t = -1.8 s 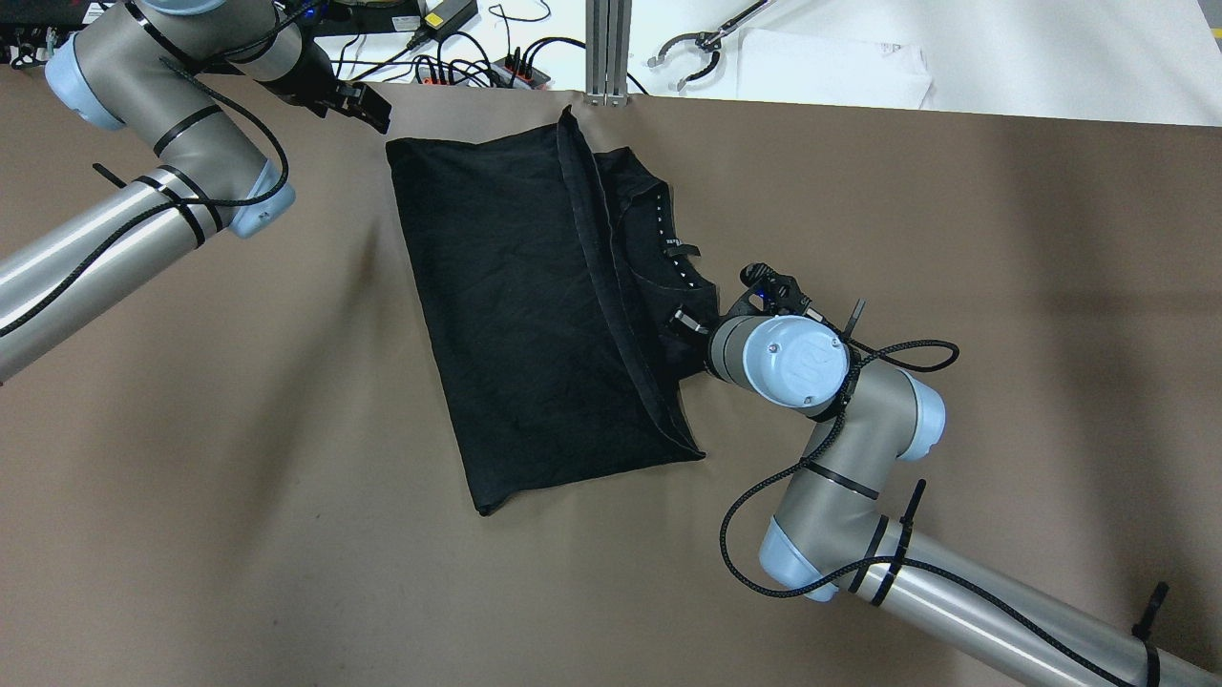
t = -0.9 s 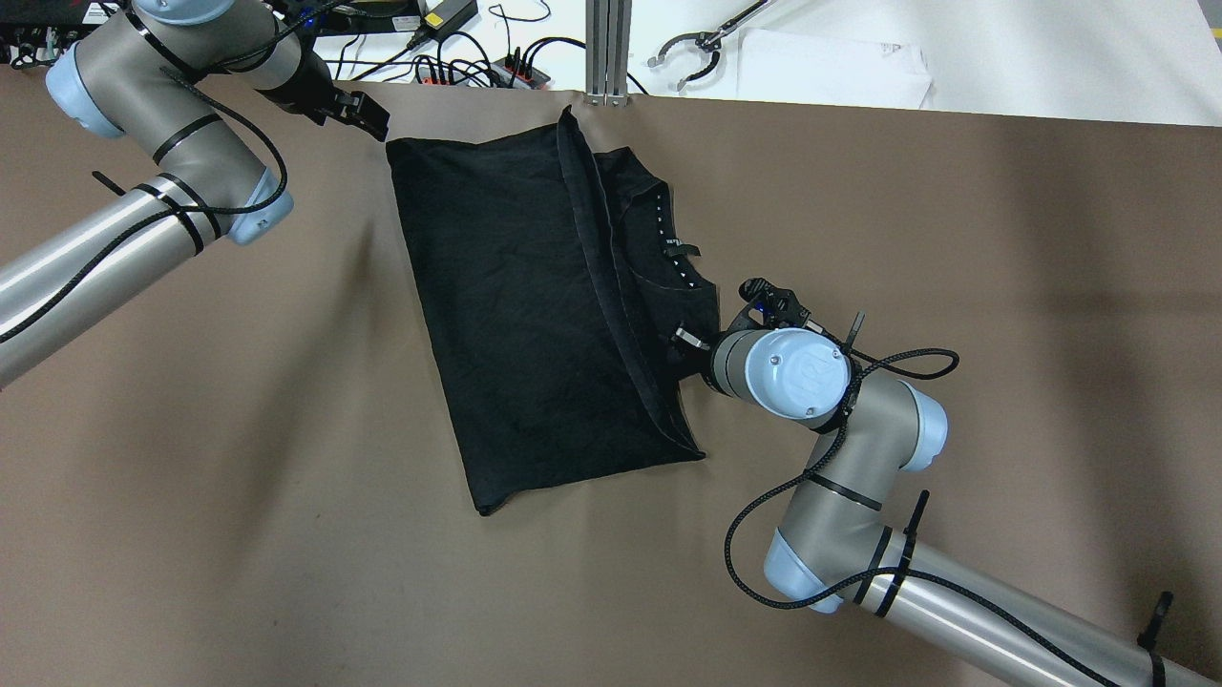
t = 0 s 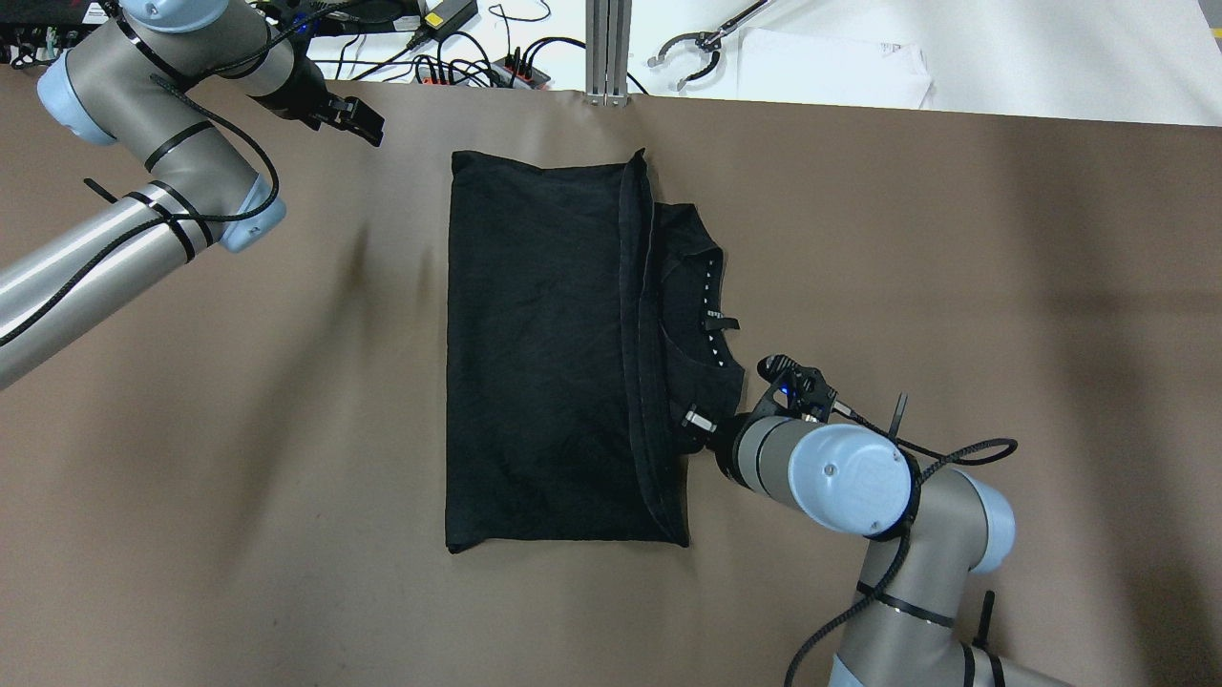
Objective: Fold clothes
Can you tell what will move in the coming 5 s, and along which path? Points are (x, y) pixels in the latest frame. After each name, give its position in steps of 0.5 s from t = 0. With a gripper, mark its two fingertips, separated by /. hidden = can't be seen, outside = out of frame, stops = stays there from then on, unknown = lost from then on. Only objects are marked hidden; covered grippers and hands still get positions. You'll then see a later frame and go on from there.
black garment: (578, 353) (579, 370) (588, 374) stops
robot's left gripper: (324, 126)/(379, 141) (325, 129)/(380, 144) (327, 128)/(382, 143) (328, 128)/(385, 141) (329, 128)/(385, 142) (333, 143)/(388, 157) stops
robot's right gripper: (702, 432)/(705, 434) (697, 471)/(700, 473) (706, 463)/(710, 465) (721, 464)/(726, 466) (681, 447)/(745, 466) (646, 430)/(714, 443) (648, 416)/(714, 420) (682, 410)/(748, 409) (735, 401)/(801, 391) (671, 408)/(742, 406) (632, 493)/(700, 486)

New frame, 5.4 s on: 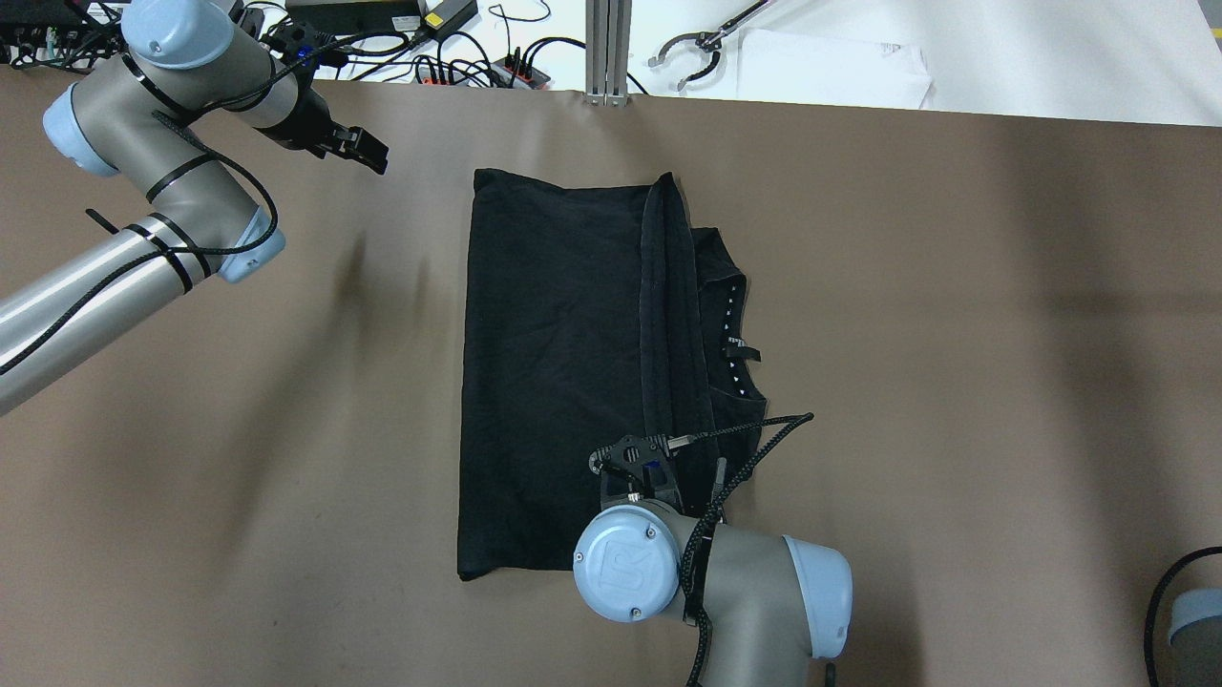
black garment: (594, 376) (594, 376) (594, 376) (597, 379) (614, 392) stops
robot's right gripper: (642, 528)/(692, 518) (679, 533)/(708, 525) (691, 534)/(711, 528) (703, 531)/(704, 531) (756, 551)/(758, 550) (697, 531)/(745, 526) (675, 456)/(743, 446) (678, 476)/(743, 462) (690, 469)/(747, 454) (710, 464)/(761, 450) (768, 437)/(794, 427)

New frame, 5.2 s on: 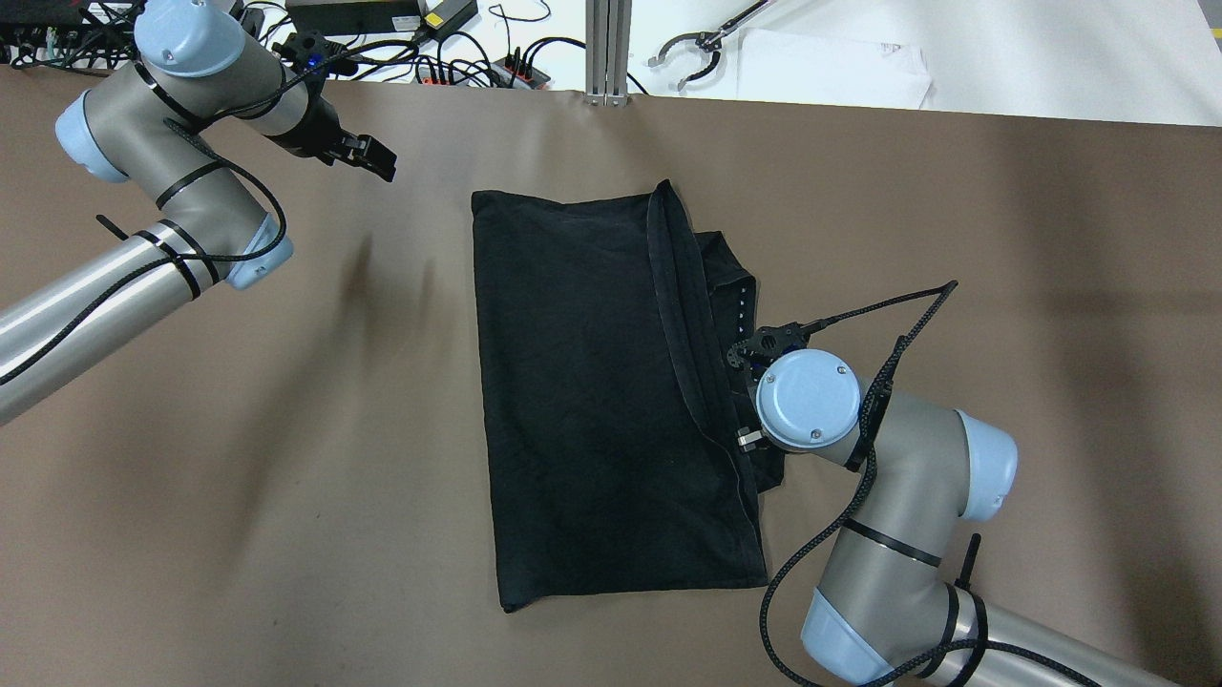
robot's right gripper: (776, 434)/(800, 426) (711, 412)/(750, 402) (666, 406)/(730, 395) (681, 415)/(743, 401) (689, 409)/(751, 393) (723, 393)/(784, 377) (734, 380)/(795, 364) (682, 344)/(746, 329) (644, 312)/(705, 302) (668, 292)/(726, 283) (734, 251)/(793, 240)

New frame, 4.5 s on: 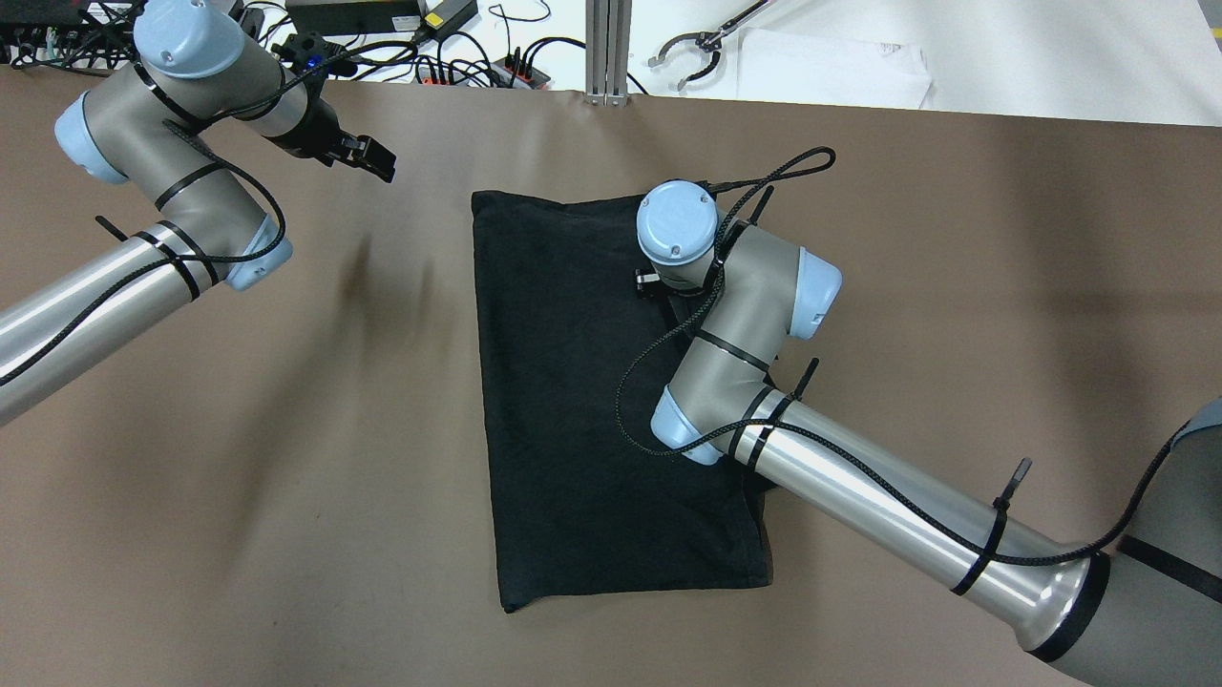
black garment: (619, 397) (619, 397) (619, 397) (619, 397) (619, 397) (619, 397) (601, 396) (576, 392) (565, 389) stops
robot's left gripper: (337, 162)/(392, 177) (337, 163)/(392, 177) (350, 198)/(406, 207) (397, 314)/(455, 310) (451, 378)/(509, 370) (489, 397)/(517, 393) (481, 390)/(482, 390) (447, 366)/(448, 366) (411, 361)/(445, 358) (367, 407)/(424, 379) (395, 493)/(447, 450)
robot's right gripper: (667, 292)/(726, 283) (734, 251)/(792, 240) (748, 247)/(808, 239) (735, 246)/(799, 247) (724, 242)/(786, 256) (731, 251)/(792, 266) (727, 265)/(788, 278) (710, 288)/(771, 299) (689, 300)/(750, 315) (644, 320)/(699, 356) (611, 348)/(656, 398)

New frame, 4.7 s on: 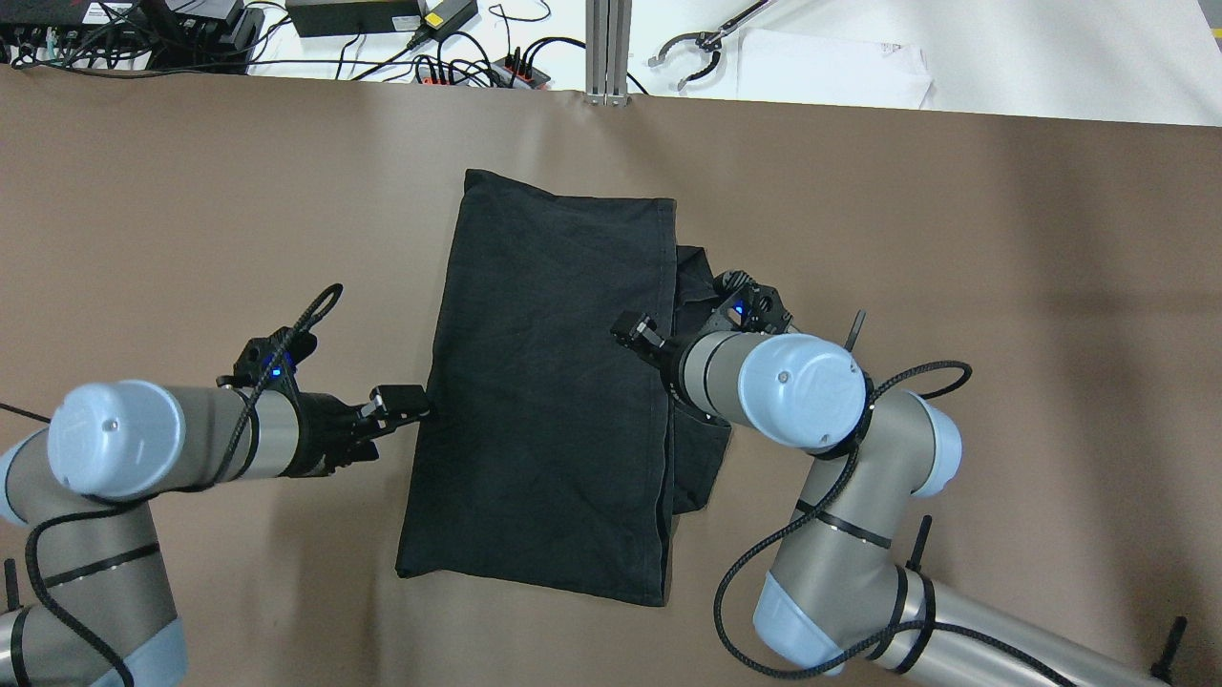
robot's left gripper: (382, 449)/(436, 414) (388, 527)/(440, 484) (387, 582)/(440, 543) (396, 578)/(438, 548) (399, 578)/(439, 549) (424, 564)/(433, 557) stops
robot's right gripper: (624, 338)/(675, 381) (609, 350)/(652, 403) (614, 355)/(656, 408) (617, 355)/(659, 407) (621, 357)/(663, 409) (642, 376)/(684, 426) (668, 454)/(715, 498) (650, 513)/(698, 553) (635, 510)/(680, 546) (641, 509)/(666, 530) (673, 516)/(676, 518)

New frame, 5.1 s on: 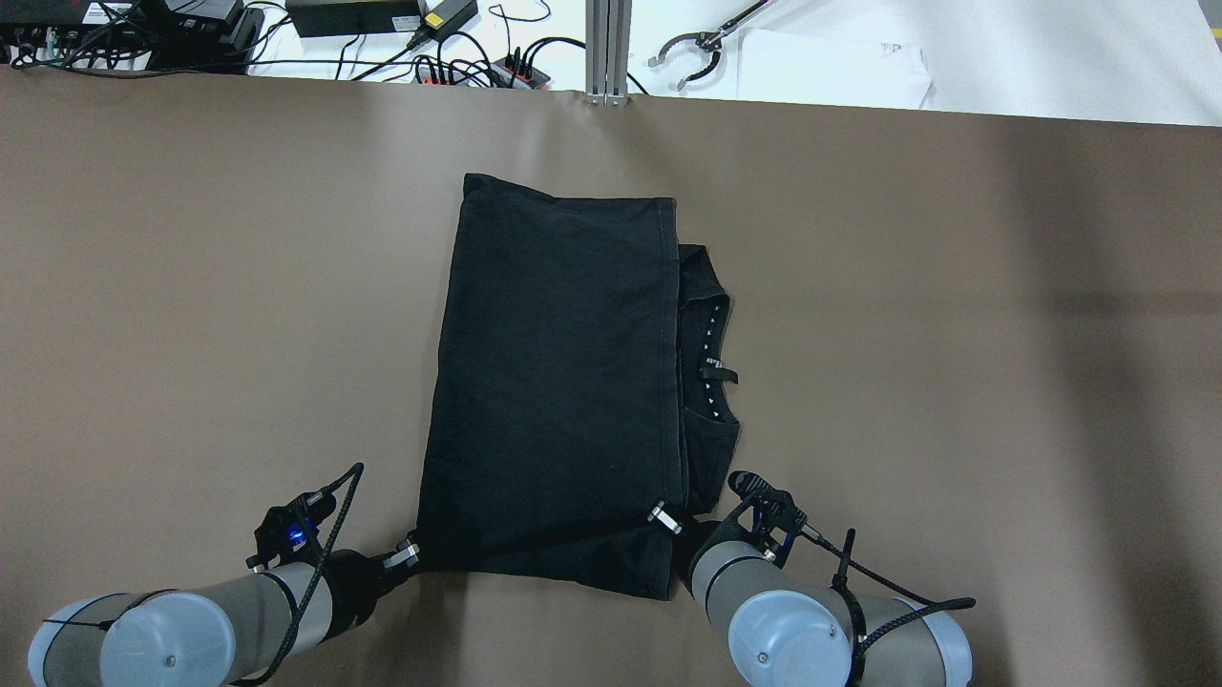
black garment: (573, 387) (572, 389) (571, 391) (571, 391) (572, 391) (585, 407) (613, 433) (622, 385) (622, 367) (621, 349) (619, 339)
robot's left gripper: (431, 558)/(434, 557) (431, 559)/(434, 557) (430, 559)/(433, 557) (430, 559)/(432, 557) (431, 559)/(433, 557) (460, 559)/(462, 557) (466, 536)/(469, 534) (495, 372)/(498, 370) (522, 258)/(525, 256) (530, 230)/(533, 229) (520, 204)/(536, 199)
robot's right gripper: (672, 515)/(675, 518) (672, 510)/(694, 525) (661, 502)/(716, 535) (664, 502)/(698, 523) (670, 505)/(673, 507) (681, 514)/(683, 515) (708, 563)/(710, 565) (723, 458)/(725, 459) (734, 370)/(736, 372) (728, 324)/(730, 325) (724, 266)/(758, 283)

